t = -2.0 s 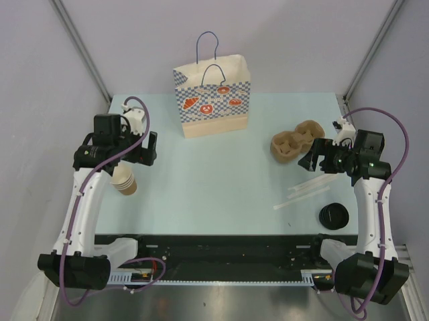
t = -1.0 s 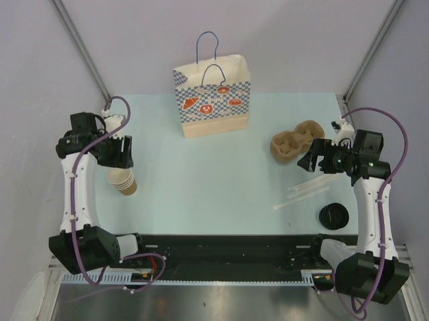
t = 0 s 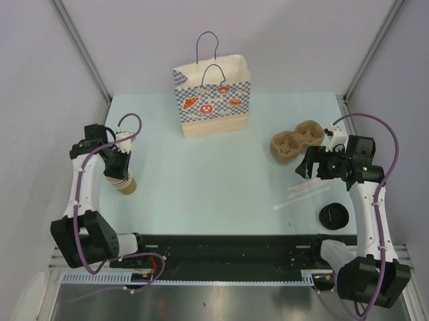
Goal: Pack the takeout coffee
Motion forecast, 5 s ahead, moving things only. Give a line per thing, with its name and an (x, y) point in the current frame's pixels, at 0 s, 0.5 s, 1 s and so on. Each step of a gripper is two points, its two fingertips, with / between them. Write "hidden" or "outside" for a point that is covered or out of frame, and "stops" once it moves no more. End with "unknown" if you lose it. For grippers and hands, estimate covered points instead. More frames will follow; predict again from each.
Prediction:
stack of brown paper cups: (123, 180) (123, 182) (117, 179) (121, 181) (134, 182) (144, 180) stops
single brown paper cup: (120, 177) (117, 179) (113, 175) (118, 177) (129, 178) (141, 176) (143, 175) hidden hidden hidden hidden
robot's left gripper: (125, 178)/(127, 178) (122, 175)/(122, 175) (118, 173)/(118, 173) (120, 174)/(120, 174) (136, 176)/(136, 176) (143, 173)/(143, 173) (135, 162)/(135, 162) (160, 144)/(160, 144) (216, 175)/(216, 175) (221, 196)/(221, 196) (223, 185)/(227, 202)
robot's right gripper: (297, 170)/(317, 169) (297, 170)/(317, 169) (297, 170)/(317, 169) (295, 169)/(314, 167) (265, 151)/(278, 151) (203, 158)/(211, 160) (194, 164)/(203, 166) (238, 120)/(250, 117) (302, 115)/(320, 113) (302, 119)/(317, 119) (302, 119)/(317, 120)

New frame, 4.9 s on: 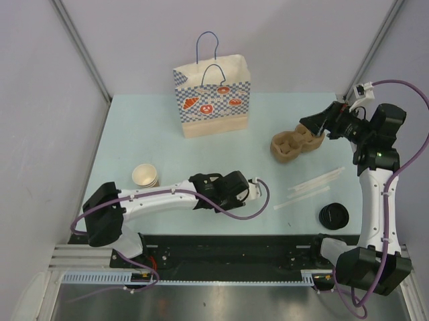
stack of brown paper cups: (145, 179) (145, 179) (145, 179) (145, 179) (145, 181) (130, 161) (115, 156) (111, 158) (110, 159) (110, 159) hidden
robot's left gripper: (220, 191)/(224, 203) (193, 146)/(206, 163) (118, 157)/(138, 162) (125, 178)/(141, 181) (135, 180)/(141, 181) (125, 163)/(127, 163) (103, 157)/(104, 157) (98, 157)/(107, 157) (83, 143)/(105, 143) (111, 118)/(137, 129) (152, 146)/(170, 159)
robot's right gripper: (302, 119)/(317, 120) (301, 119)/(316, 120) (299, 121)/(313, 122) (299, 121)/(313, 122) (298, 123)/(312, 123) (298, 123)/(312, 123) (298, 122)/(312, 123) (298, 122)/(311, 124) (298, 122)/(312, 123) (302, 132)/(317, 127) (327, 166)/(351, 161)

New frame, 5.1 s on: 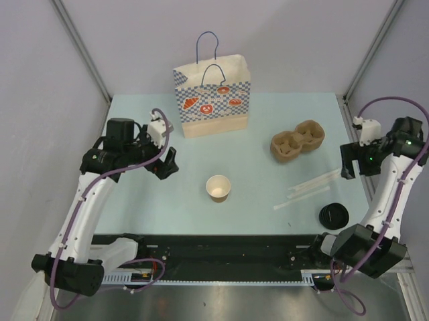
robot's left gripper: (162, 153)/(178, 168) (174, 154)/(188, 171) (173, 161)/(188, 178) stops
robot's right gripper: (343, 175)/(367, 170) (349, 193)/(364, 193) (341, 208)/(351, 209) (343, 205)/(351, 206) (341, 206)/(349, 207) (340, 208)/(348, 209) (339, 213)/(348, 215) (341, 213)/(347, 214) (345, 213)/(345, 213) (345, 215)/(345, 215) (342, 214)/(348, 216)

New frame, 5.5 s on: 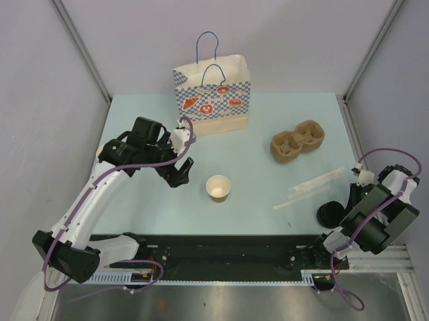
single black cup lid: (334, 214) (334, 213) (333, 212) (333, 212) (333, 211) (333, 209) (335, 209) (338, 205) stops
robot's left gripper: (175, 163)/(188, 180) (174, 163)/(188, 180) (175, 163)/(188, 181) (175, 163)/(189, 181) (175, 163)/(189, 181) (175, 163)/(188, 180) (175, 163)/(189, 180) (176, 163)/(189, 181) (177, 163)/(190, 180) (178, 163)/(191, 180) (187, 166)/(198, 184)
robot's right gripper: (345, 215)/(345, 215) (344, 214)/(344, 214) (342, 213)/(350, 214) (342, 210)/(346, 211) (342, 210)/(345, 211) (345, 210)/(345, 210) (349, 210)/(349, 210) (348, 208)/(349, 208) (341, 204)/(351, 205) (330, 202)/(342, 202) (328, 196)/(340, 195)

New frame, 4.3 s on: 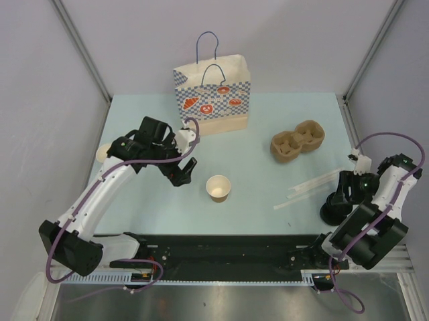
single black cup lid: (339, 205) (339, 205) (339, 205) (339, 205) (339, 205) (339, 205) (342, 206) (342, 207) (336, 206) (330, 199) (326, 191)
robot's left gripper: (177, 163)/(190, 181) (183, 165)/(195, 183) (192, 167)/(202, 186) (192, 169)/(202, 188) (192, 170)/(203, 190) (192, 170)/(203, 189) (192, 171)/(203, 190) (193, 172)/(204, 191) (243, 167)/(250, 180) (292, 188)/(301, 194) (306, 197)/(314, 199)
robot's right gripper: (332, 202)/(345, 203) (329, 197)/(341, 196) (328, 198)/(339, 197) (328, 198)/(338, 198) (327, 200)/(335, 200) (326, 202)/(332, 202) (329, 203)/(329, 203) (334, 206)/(334, 206) (324, 206)/(324, 206) (322, 198)/(322, 198) (318, 192)/(318, 192)

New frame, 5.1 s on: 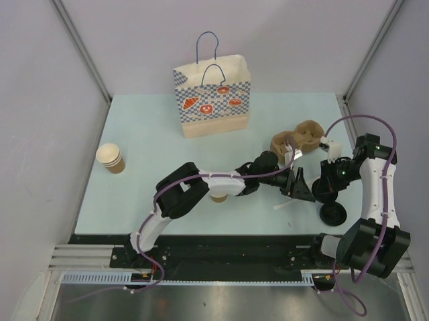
single black cup lid: (324, 191) (311, 198) (298, 205) (297, 208) (298, 209) (296, 206) (297, 196) (296, 191) (295, 191) (294, 192) (285, 190)
robot's left gripper: (308, 197)/(315, 200) (307, 193)/(313, 195) (289, 196)/(297, 196) (287, 188)/(295, 189) (286, 189)/(295, 189) (285, 188)/(293, 188) (277, 185)/(286, 185) (278, 185)/(285, 184) (280, 184)/(286, 183) (282, 187)/(285, 186) (280, 191)/(284, 189)
robot's right gripper: (317, 192)/(317, 192) (315, 192)/(315, 192) (312, 195)/(318, 193) (303, 191)/(311, 188) (301, 198)/(307, 196) (302, 199)/(303, 199) (305, 190)/(305, 190) (303, 184)/(303, 184) stops

